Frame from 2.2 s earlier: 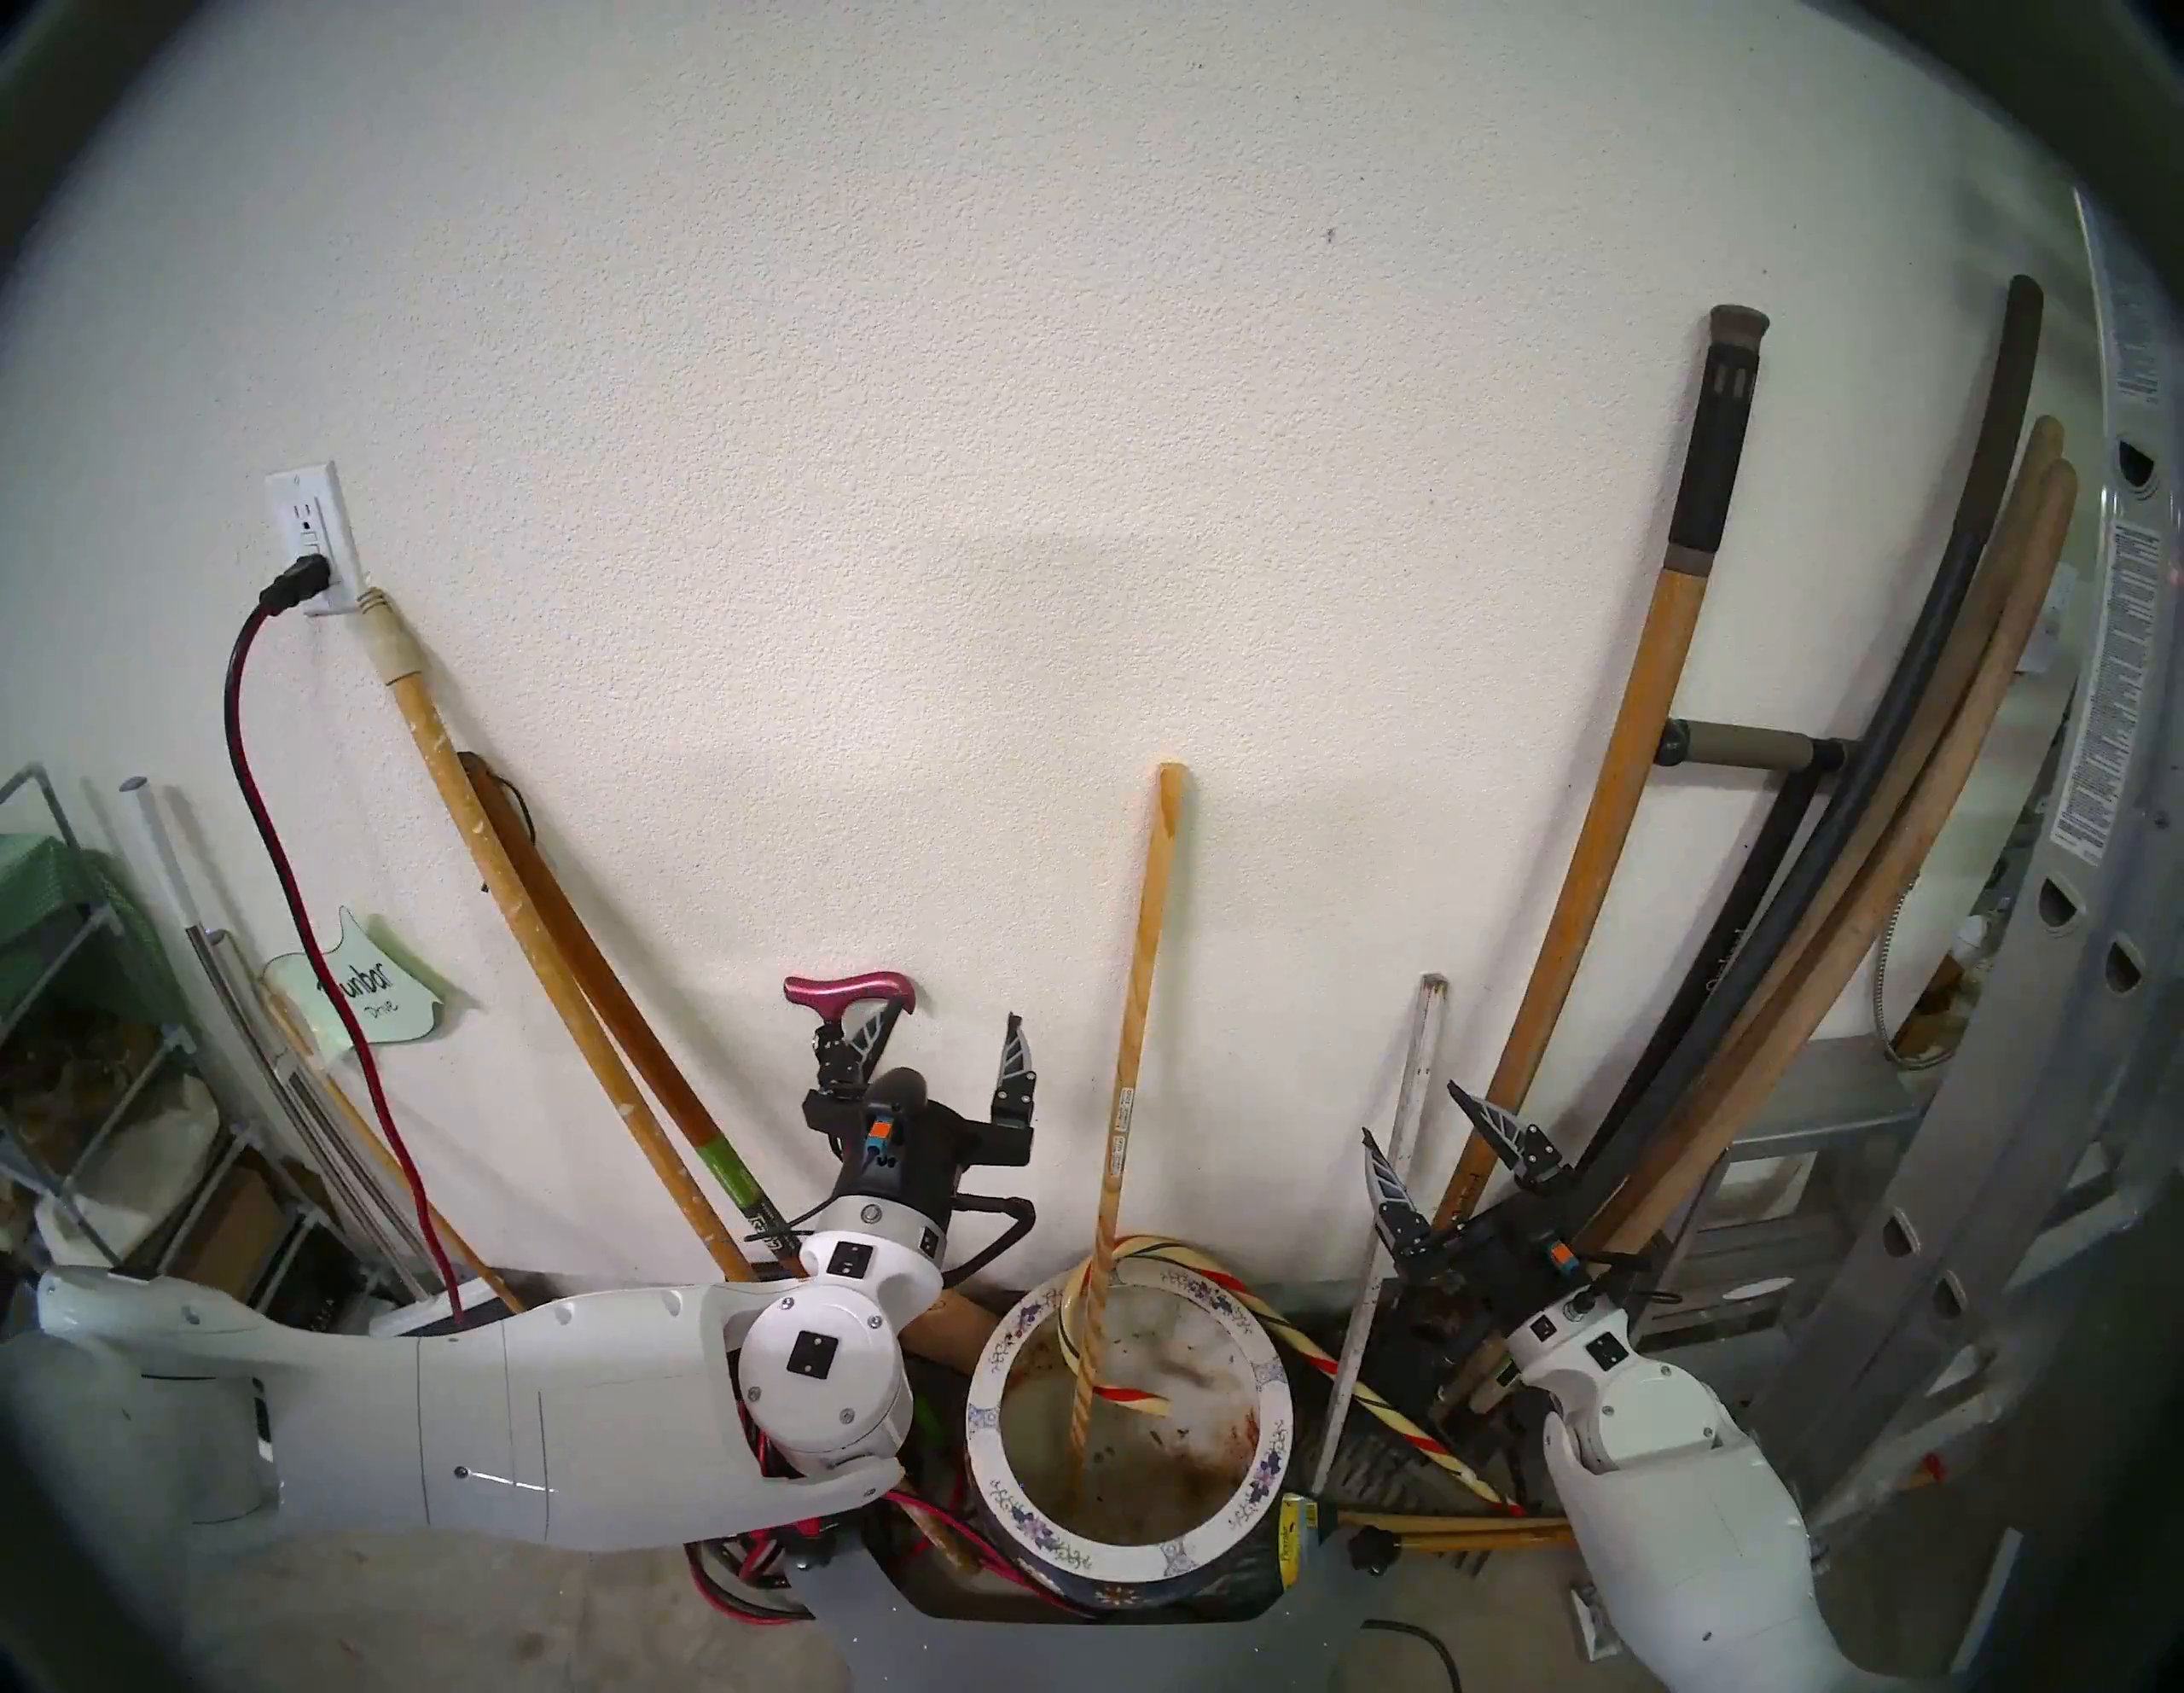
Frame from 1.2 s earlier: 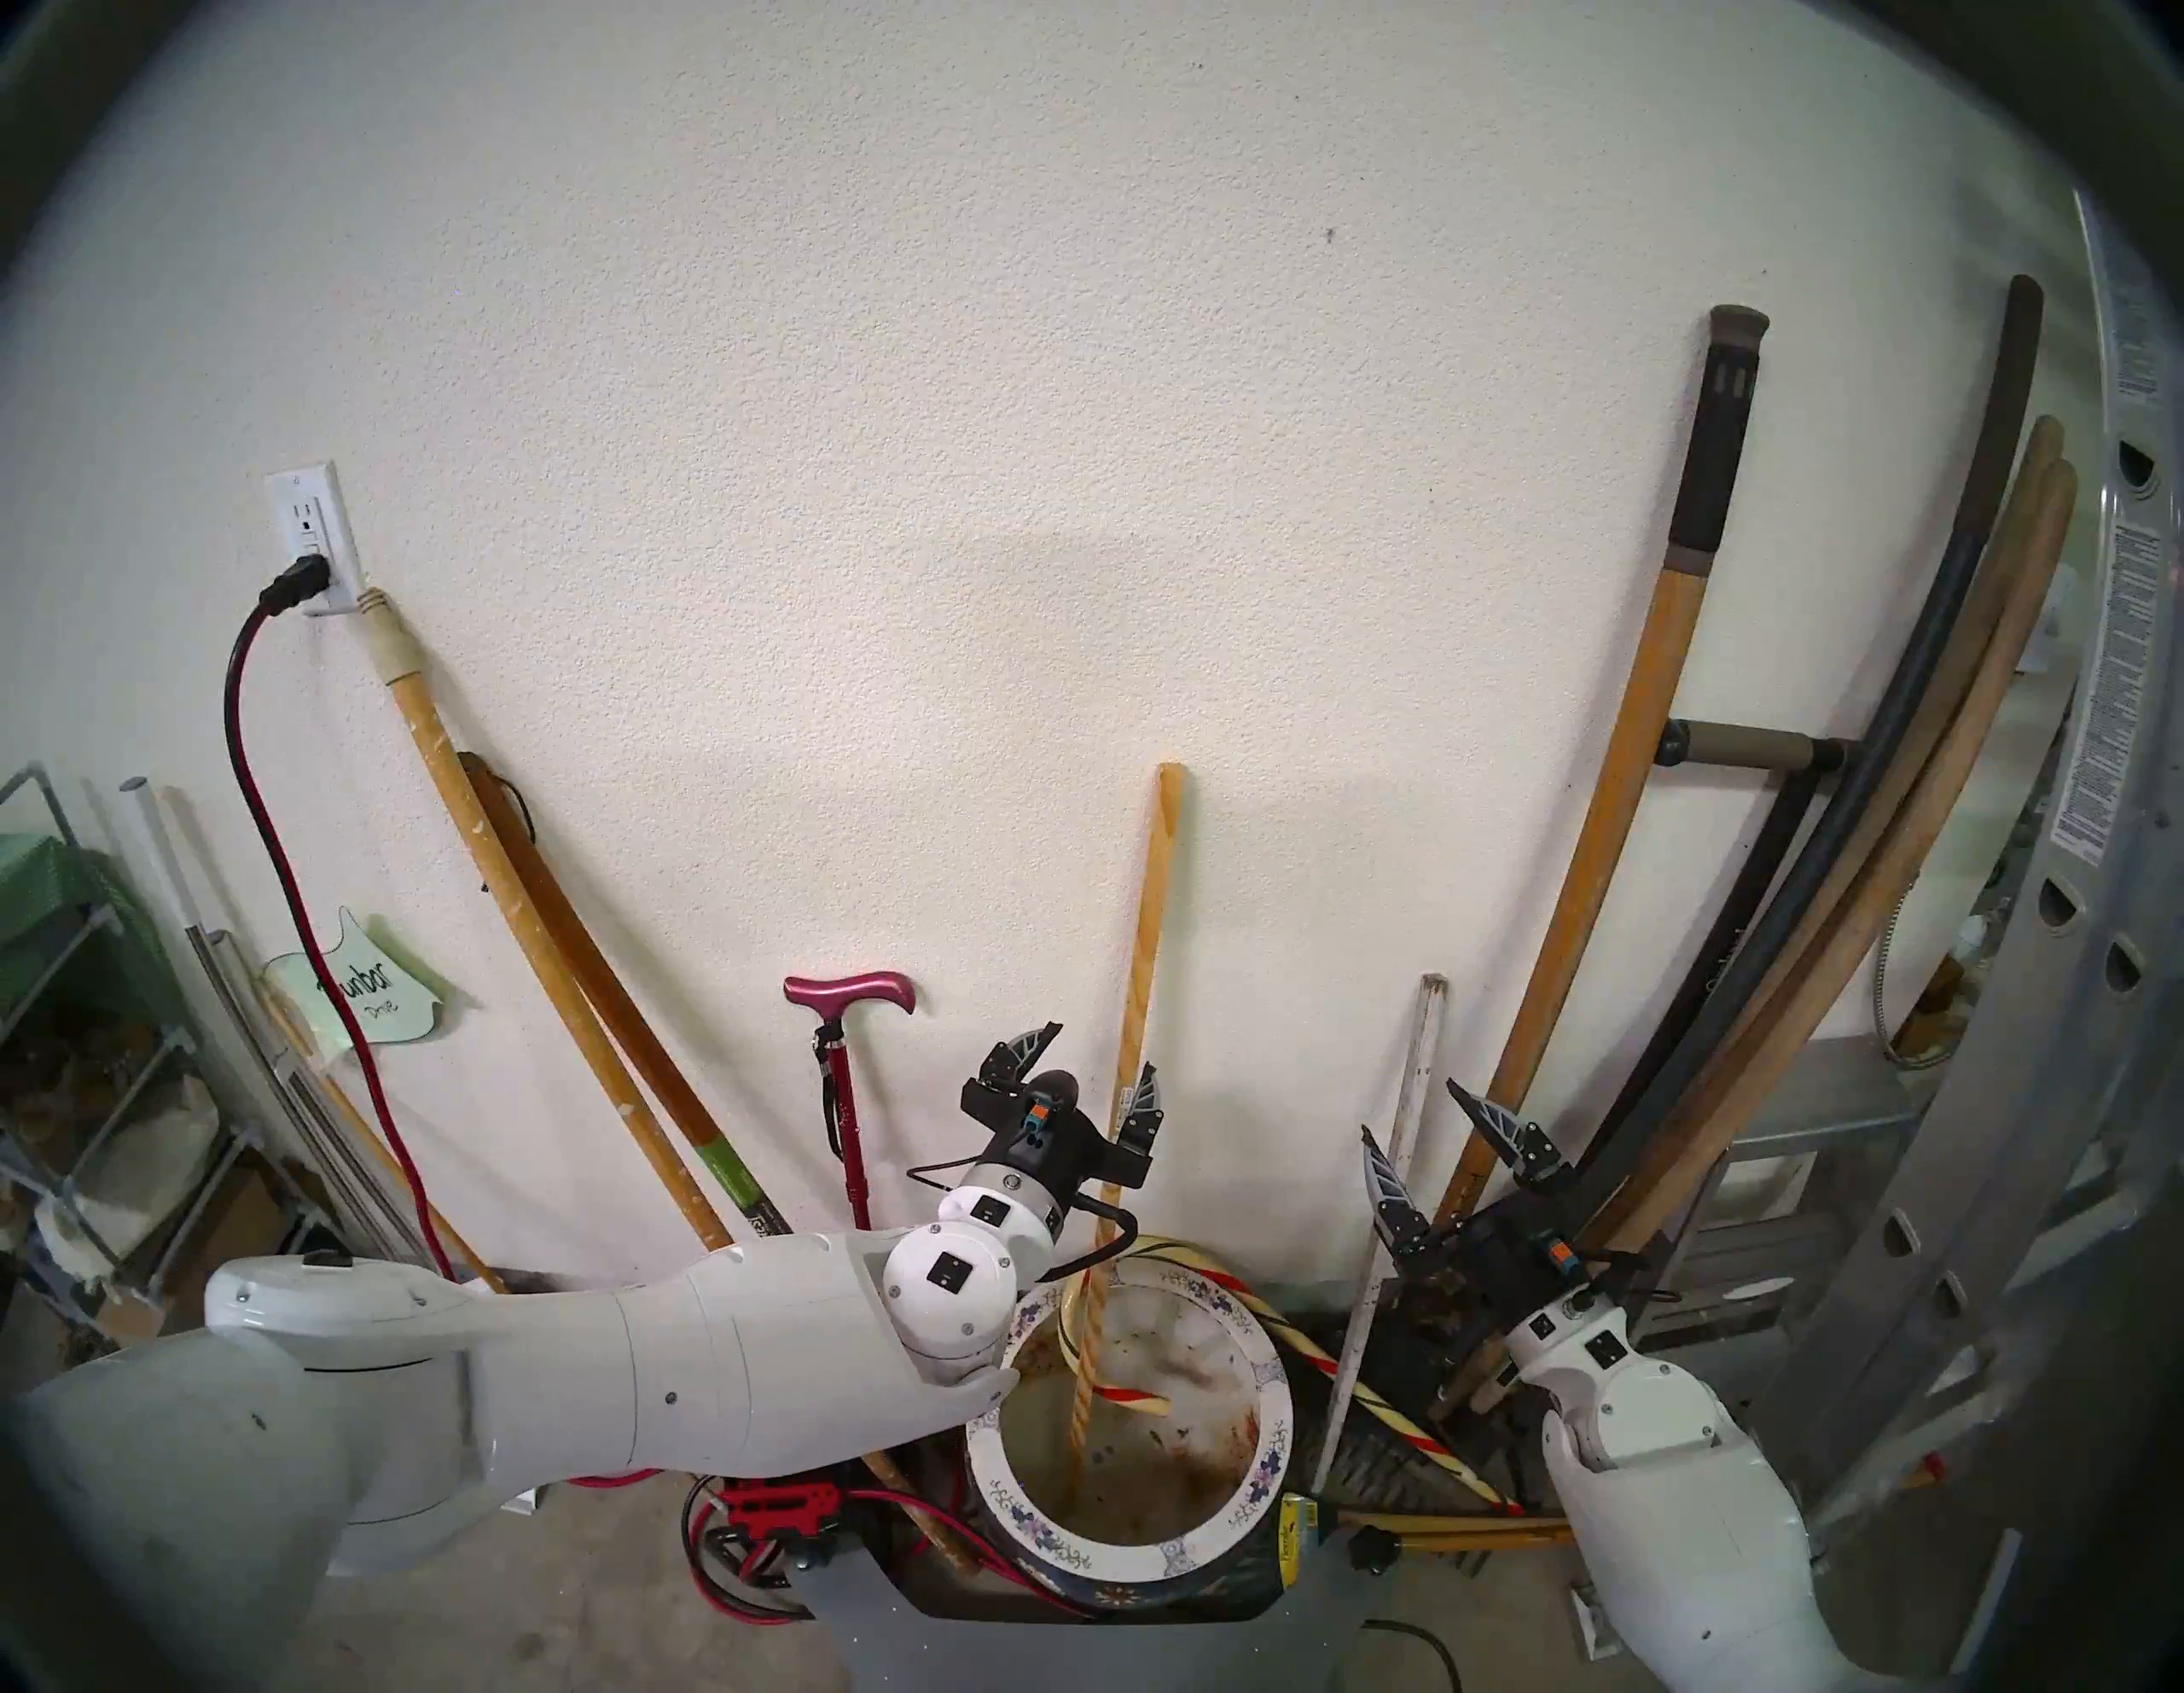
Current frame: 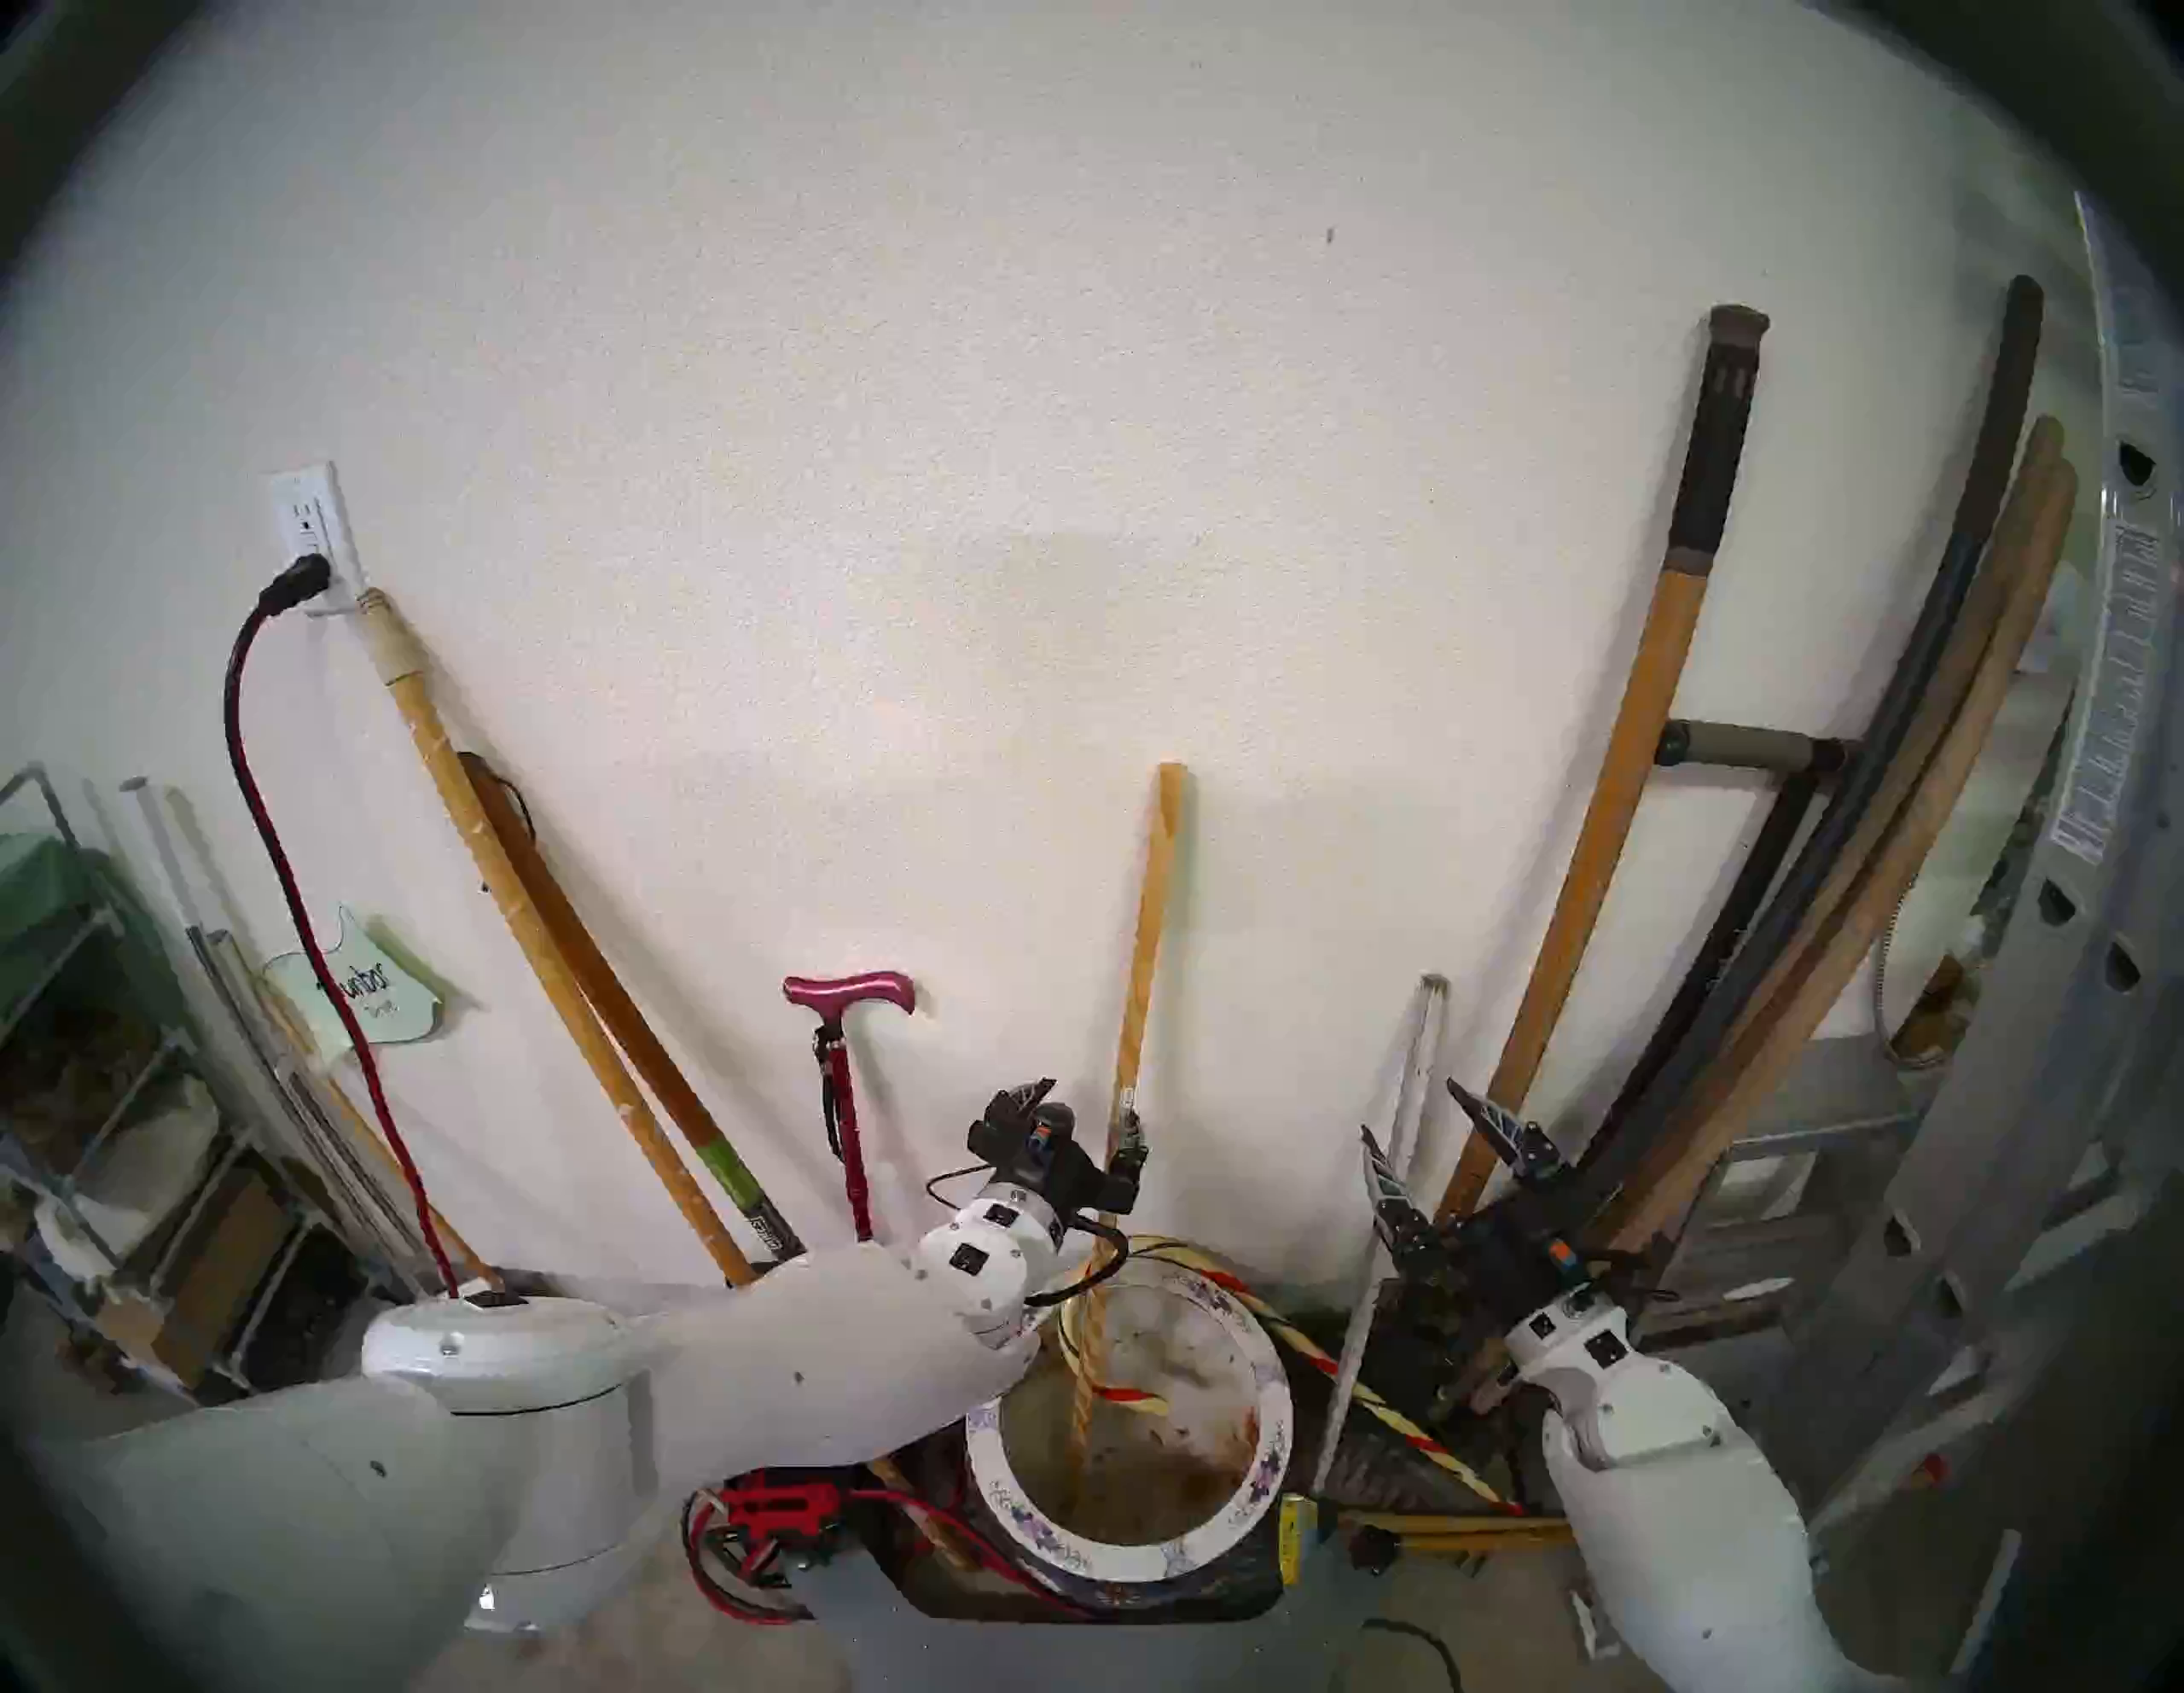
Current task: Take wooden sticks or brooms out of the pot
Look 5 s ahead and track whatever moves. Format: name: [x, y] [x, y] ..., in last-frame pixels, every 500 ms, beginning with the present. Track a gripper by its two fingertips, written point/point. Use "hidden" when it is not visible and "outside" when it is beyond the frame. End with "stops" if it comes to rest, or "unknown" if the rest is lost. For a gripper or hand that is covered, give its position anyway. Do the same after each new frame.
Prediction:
light wooden stick: [1119, 1126] [1119, 1126] [1100, 1124] [1060, 1082] [1032, 1023] [1020, 990] [1027, 966] [979, 962] [901, 962] [839, 912] [777, 814]
robot's left gripper: [1053, 1079]/[1131, 1108] [1057, 1082]/[1133, 1109] [1086, 1088]/[1124, 1101] [1076, 1049]/[1091, 1053] [1027, 990]/[1042, 991] [1018, 956]/[1034, 957] [1027, 935]/[1042, 937] [988, 928]/[1004, 931] [893, 945]/[910, 947] [839, 867]/[856, 868] [778, 774]/[796, 775]

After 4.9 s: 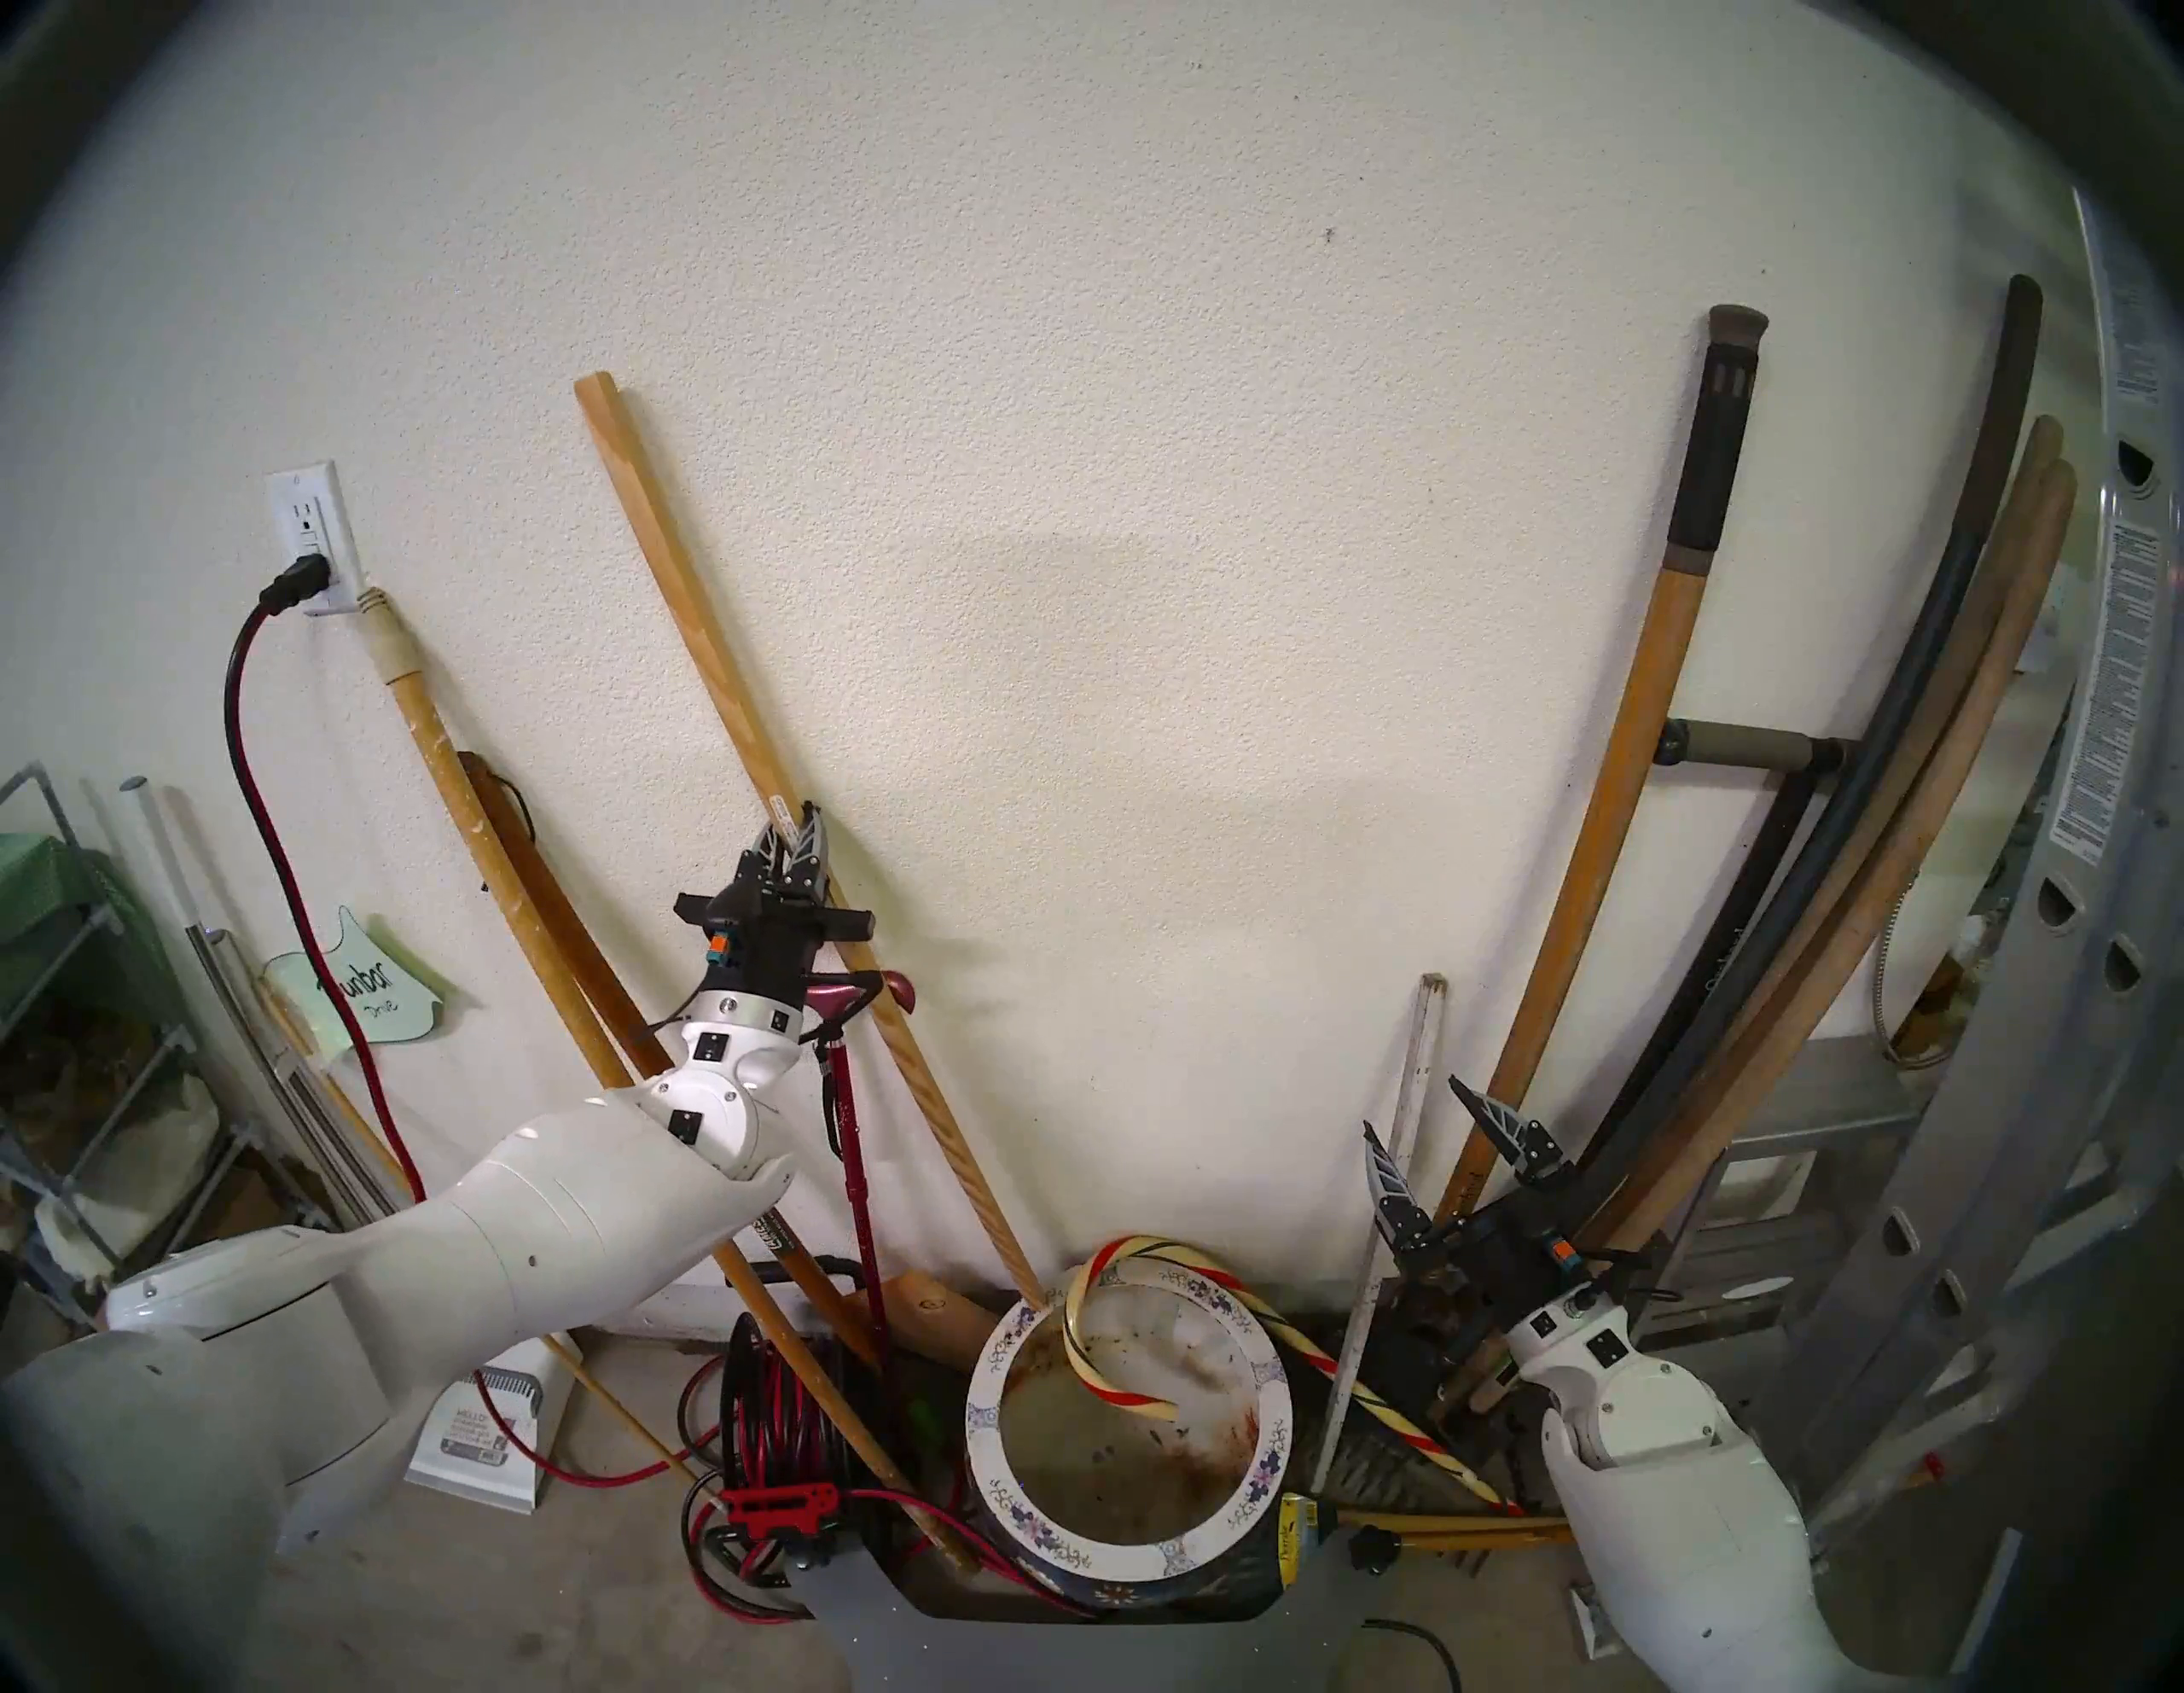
light wooden stick: [795, 846] [706, 683] [681, 761] [655, 840] [677, 918] [757, 987] [789, 987] [784, 984] [765, 986] [764, 990] [805, 1099]
magenta walking cane: [853, 1161] [822, 1164] [792, 1171] [761, 1178] [756, 1175] stops
robot's left gripper: [794, 799]/[812, 800] [709, 658]/[729, 659] [674, 647]/[695, 649] [672, 827]/[692, 828] [680, 904]/[700, 904] [758, 980]/[777, 981] [787, 974]/[804, 972] [784, 960]/[801, 957] [757, 970]/[773, 966] [700, 1053]/[782, 1037] [741, 1017]/[829, 1001]

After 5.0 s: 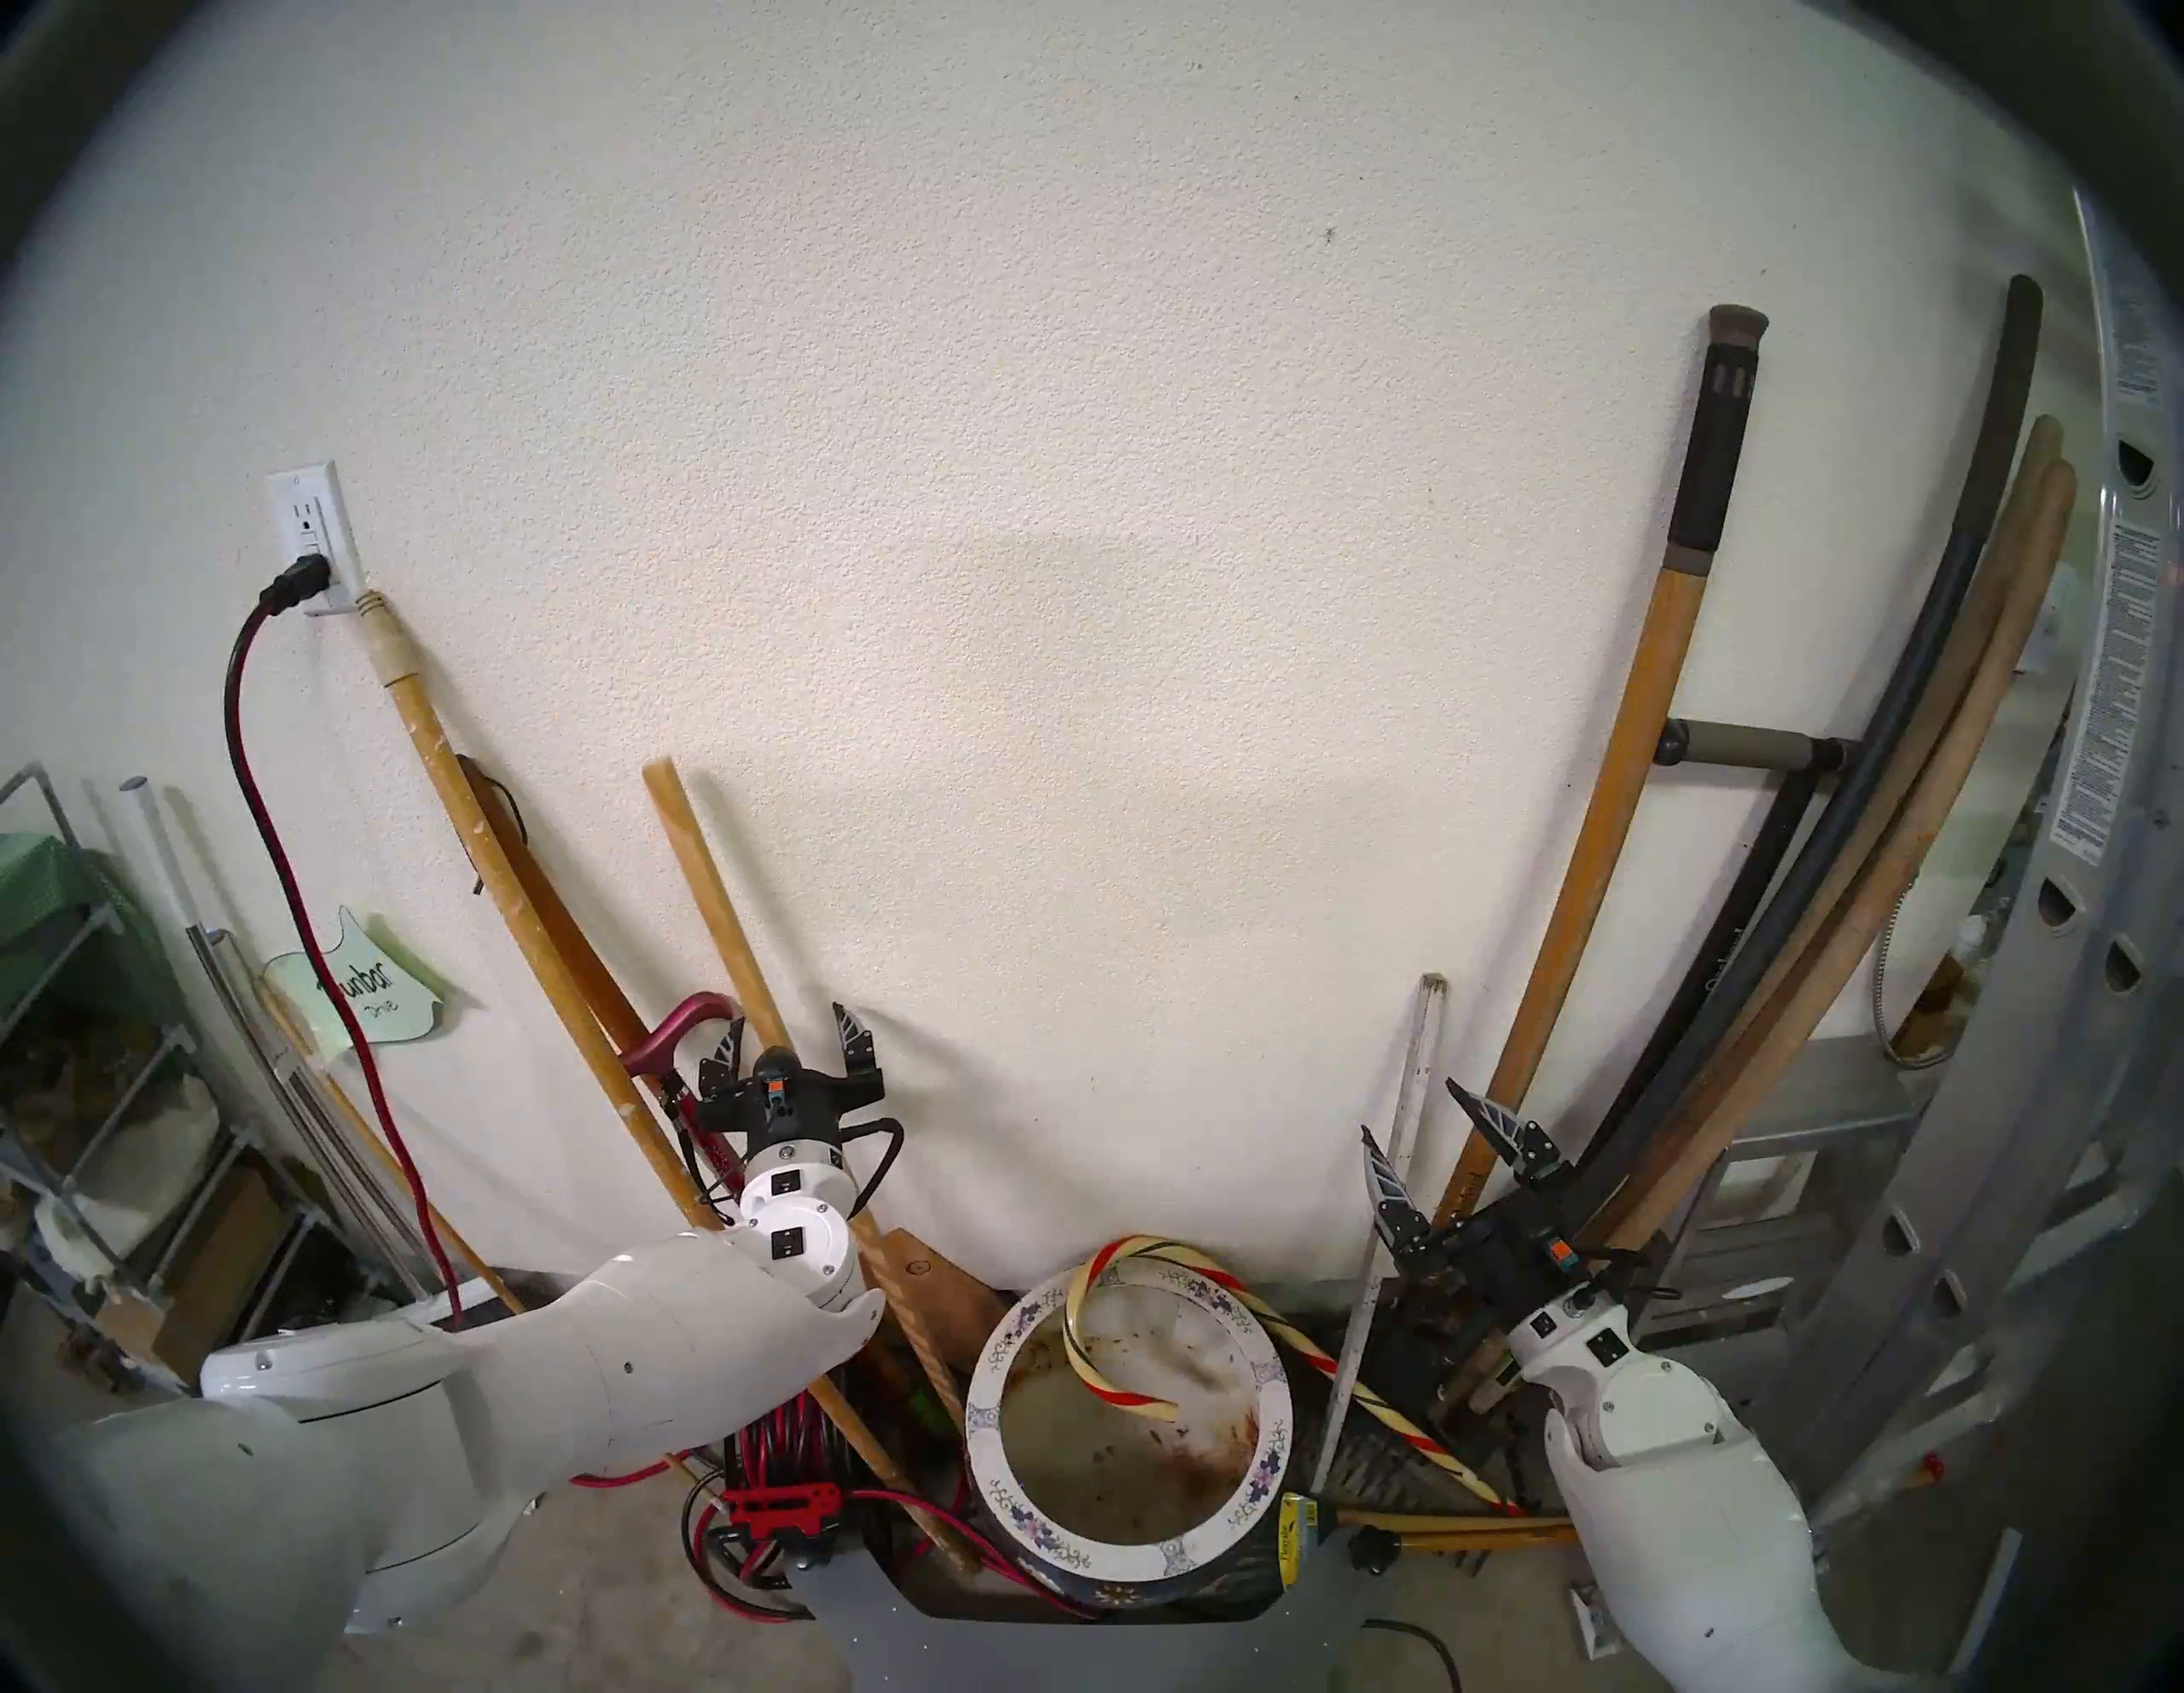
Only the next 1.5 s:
light wooden stick: [805, 1099] [802, 1106] [769, 1126] [736, 1146]
robot's left gripper: [741, 1017]/[829, 1001] [756, 995]/[847, 984] [805, 933]/[902, 941] [800, 907]/[902, 913]

